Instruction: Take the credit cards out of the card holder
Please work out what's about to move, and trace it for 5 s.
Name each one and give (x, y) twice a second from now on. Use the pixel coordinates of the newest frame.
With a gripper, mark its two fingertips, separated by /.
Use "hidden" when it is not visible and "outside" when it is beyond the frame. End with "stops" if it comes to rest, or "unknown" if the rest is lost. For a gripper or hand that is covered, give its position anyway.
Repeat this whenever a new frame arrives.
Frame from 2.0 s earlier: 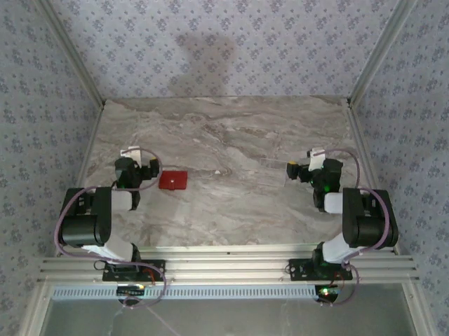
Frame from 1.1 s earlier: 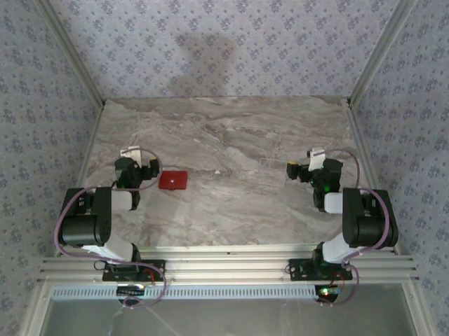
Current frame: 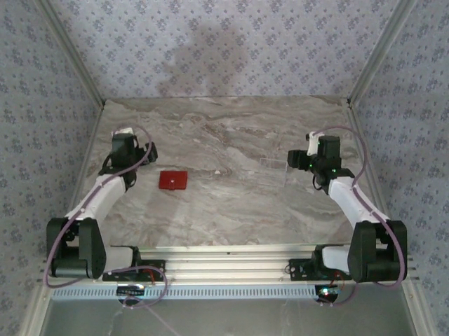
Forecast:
red card holder: (173, 180) (173, 180) (173, 180) (173, 180) (173, 180) (173, 180) (173, 180) (173, 180) (173, 180) (175, 181) (193, 191)
clear acrylic card stand: (272, 176) (272, 175) (262, 168) (252, 161) (244, 157) (234, 159) stops
robot's left gripper: (125, 154)/(149, 147) (148, 167)/(172, 163) (143, 174)/(168, 173) (142, 175)/(168, 174) (140, 175)/(166, 175) (140, 177)/(166, 176) (140, 177)/(166, 177) (145, 177)/(171, 175) (160, 173)/(184, 172) (161, 176)/(185, 175) (187, 183)/(209, 189)
robot's right gripper: (292, 154)/(308, 155) (287, 166)/(294, 168) (285, 166)/(289, 167) (282, 161)/(282, 161) (254, 145)/(254, 145) (247, 147)/(247, 147) (246, 147)/(249, 147) (247, 137)/(252, 137) (253, 144)/(260, 144) (256, 145)/(262, 146) (258, 146)/(265, 147)

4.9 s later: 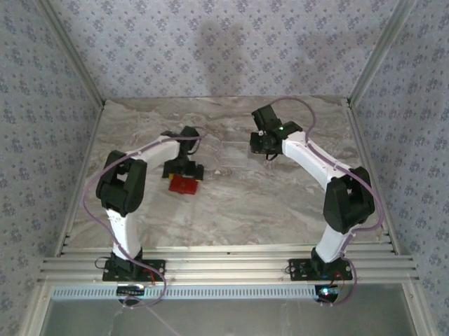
red card holder: (183, 184) (217, 209) (217, 209) (217, 209) (219, 208) (226, 207) (235, 203) (241, 205) (241, 209) stops
robot's left gripper: (173, 178)/(197, 180) (224, 200)/(239, 217) (230, 191)/(244, 209) (189, 209)/(204, 207) (200, 214)/(210, 209) (212, 207)/(221, 204) (219, 194)/(230, 194) (230, 202)/(236, 212) (233, 205)/(237, 216) (234, 207)/(237, 214) (234, 207)/(235, 211)
robot's right gripper: (256, 146)/(263, 147) (271, 148)/(278, 149) (273, 160)/(280, 161) (241, 183)/(246, 184) (223, 199)/(229, 199) (229, 209)/(235, 210) (242, 208)/(243, 209) (249, 209)/(250, 209) (249, 213)/(249, 213) stops

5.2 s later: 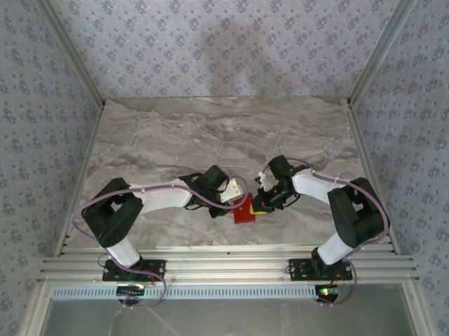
robot's left gripper: (226, 206)/(228, 209) (221, 196)/(230, 201) (225, 198)/(239, 199) (226, 202)/(240, 203) (230, 205)/(245, 207) (224, 204)/(232, 205) (224, 206)/(224, 206) (219, 209)/(219, 209) stops
robot's right gripper: (252, 212)/(253, 212) (256, 207)/(263, 208) (259, 203)/(267, 204) (259, 203)/(267, 204) (260, 202)/(268, 203) (260, 202)/(268, 203) (257, 201)/(265, 202) (239, 203)/(254, 201) (227, 204)/(247, 199) (228, 205)/(247, 201) (233, 201)/(253, 198)

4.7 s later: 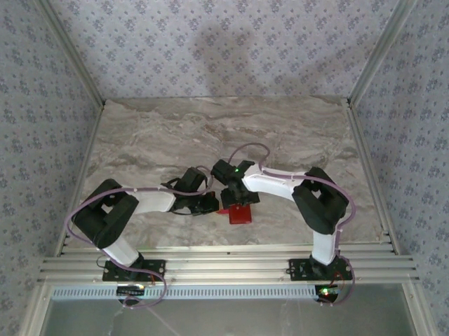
red card holder: (239, 211) (239, 210) (239, 208) (236, 207) (233, 205) (230, 206) (227, 206) stops
robot's left gripper: (219, 209)/(219, 209) (219, 209)/(219, 209) (216, 207)/(216, 206) (227, 196)/(227, 196) (231, 192)/(231, 192) (210, 200)/(211, 200) (195, 205)/(196, 205) (188, 203)/(196, 202) (200, 201)/(207, 200) (219, 202)/(223, 201) (221, 204)/(225, 202)
robot's right gripper: (231, 204)/(250, 200) (240, 198)/(259, 195) (251, 202)/(265, 202) (251, 205)/(268, 205) (262, 203)/(279, 204) (249, 197)/(262, 197) (224, 199)/(229, 199) (210, 202)/(213, 202) (213, 194)/(218, 194) (235, 197)/(242, 198) (237, 202)/(245, 203)

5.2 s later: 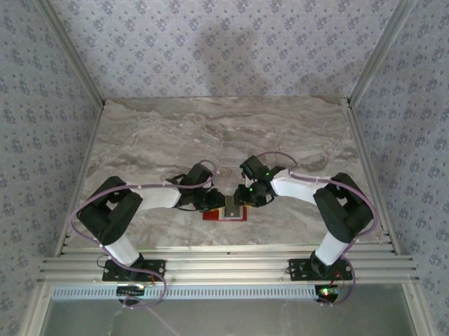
black credit card: (232, 206) (232, 206) (231, 206) (230, 206) (229, 206) (229, 206) (228, 206) (222, 206) (215, 200) (218, 184) (224, 170)
robot's left gripper: (221, 207)/(225, 205) (220, 206)/(225, 205) (220, 206)/(226, 206) (217, 205)/(221, 206) (215, 205)/(222, 203) (222, 206)/(226, 204) (221, 205)/(223, 205) (216, 203)/(216, 203) (211, 196)/(211, 196) (214, 179)/(215, 179) (229, 162)/(229, 162)
robot's right gripper: (237, 203)/(244, 204) (238, 203)/(244, 204) (237, 203)/(245, 204) (237, 203)/(245, 204) (239, 203)/(243, 204) (239, 203)/(243, 204) (238, 203)/(244, 204) (237, 202)/(244, 203) (241, 203)/(248, 204) (252, 194)/(260, 195) (265, 189)/(272, 190)

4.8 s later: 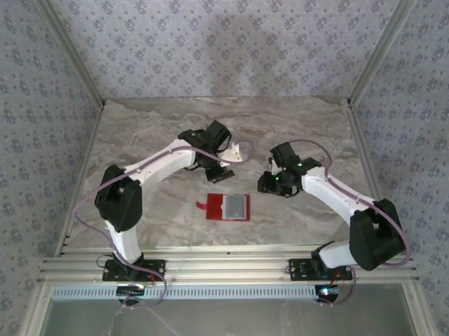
black credit card: (222, 176) (226, 163) (228, 154) (228, 151) (229, 150) (229, 157) (230, 165) (231, 170) stops
robot's left gripper: (222, 174)/(222, 174) (234, 154)/(234, 154) (233, 152)/(233, 152) (232, 149)/(232, 149) (234, 147)/(234, 148) (231, 157)/(231, 157) (233, 161)/(233, 161) (233, 170)/(233, 171) (233, 158)/(233, 164) (236, 154)/(238, 158) (232, 160)/(237, 161)
robot's right gripper: (261, 189)/(268, 191) (267, 190)/(274, 192) (268, 191)/(275, 193) (268, 191)/(276, 192) (269, 192)/(276, 193) (269, 192)/(276, 194) (269, 192)/(276, 194) (269, 192)/(276, 194) (269, 192)/(276, 194) (267, 192)/(274, 194) (258, 190)/(264, 192)

